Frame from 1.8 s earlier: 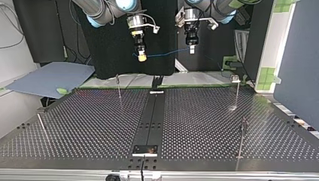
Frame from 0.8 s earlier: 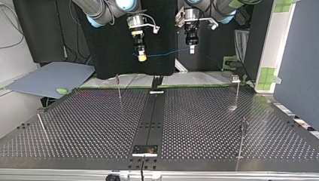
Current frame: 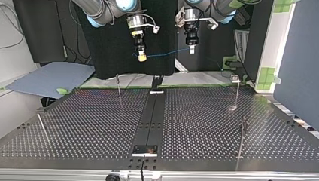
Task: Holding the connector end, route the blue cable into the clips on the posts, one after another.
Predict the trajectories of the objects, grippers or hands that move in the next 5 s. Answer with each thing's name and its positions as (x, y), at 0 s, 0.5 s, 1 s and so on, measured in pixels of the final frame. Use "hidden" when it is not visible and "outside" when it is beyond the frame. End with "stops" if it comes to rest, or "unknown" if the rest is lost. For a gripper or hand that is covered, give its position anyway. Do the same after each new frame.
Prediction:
blue cable: (182, 50) (182, 50) (182, 50) (182, 49) (182, 49) (183, 48) (184, 46) (185, 45) (186, 45) (187, 46) (192, 50)
robot's left gripper: (192, 52) (192, 52) (192, 52) (192, 52) (192, 52) (191, 49) (192, 48) (192, 48) (191, 48) (187, 49) (199, 55)
robot's right gripper: (143, 57) (143, 57) (143, 57) (143, 57) (143, 57) (145, 56) (146, 51) (146, 51) (146, 51) (152, 54) (152, 58)

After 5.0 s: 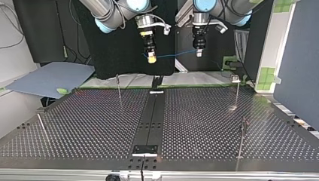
blue cable: (192, 50) (201, 54) (207, 62) (213, 70) (219, 76) (225, 82) (231, 88) (235, 94) (239, 100) (241, 108) (238, 111)
robot's left gripper: (199, 55) (212, 60) (220, 73) (227, 79) (235, 84) (247, 91) (256, 97) (263, 104) (271, 112) (274, 122) (266, 124)
robot's right gripper: (152, 58) (162, 63) (166, 68) (170, 77) (179, 85) (182, 87) (187, 91) (192, 95) (191, 98) (193, 105) (191, 108)

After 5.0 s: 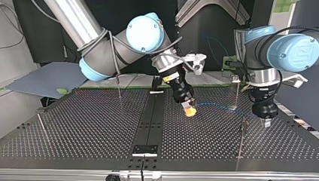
blue cable: (238, 111) (238, 114) (238, 115) (238, 116) (238, 123) (239, 126) stops
robot's left gripper: (266, 124) (266, 125) (262, 131) (261, 135) (261, 139) (263, 144) (267, 147) (270, 149) (271, 147) (263, 134) (259, 124)
robot's right gripper: (191, 108) (190, 112) (189, 116) (189, 120) (183, 126) (185, 132) (180, 134) (180, 134) (181, 133) stops

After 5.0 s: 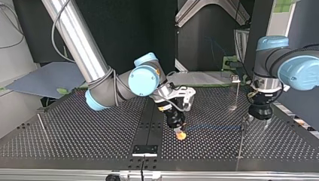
robot's left gripper: (259, 124) (252, 105) (249, 105) (249, 106) (248, 107) (246, 109) (244, 110) (241, 109) (232, 111) (226, 122) (225, 122)

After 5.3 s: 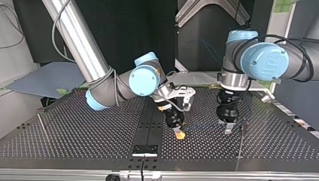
blue cable: (237, 123) (237, 123) (237, 123) (237, 123) (237, 123) (236, 122) (235, 121) (233, 121) (232, 121) (231, 120) (229, 120)
robot's left gripper: (225, 127) (228, 133) (229, 133) (232, 133) (231, 133) (222, 128) (207, 121) (199, 118) (188, 110) (186, 104) (183, 98)
robot's right gripper: (181, 131) (181, 131) (181, 131) (180, 131) (180, 131) (179, 127) (171, 116) (164, 110) (161, 105) (158, 98) (156, 92)

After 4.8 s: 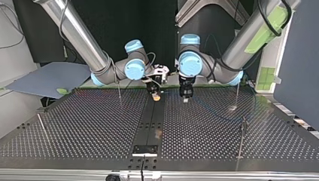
blue cable: (230, 119) (228, 121) (226, 119) (222, 117) (219, 113) (216, 110) (214, 109) (211, 109) (206, 104) (201, 98) (198, 96)
robot's left gripper: (185, 100) (178, 93) (177, 89) (165, 78) (158, 70) (155, 63) (156, 59) (150, 58) (144, 60) (137, 59) (135, 61)
robot's right gripper: (157, 94) (152, 90) (148, 84) (143, 78) (138, 71) (132, 65) (128, 62) (128, 61) (114, 63) (108, 63) (105, 62)

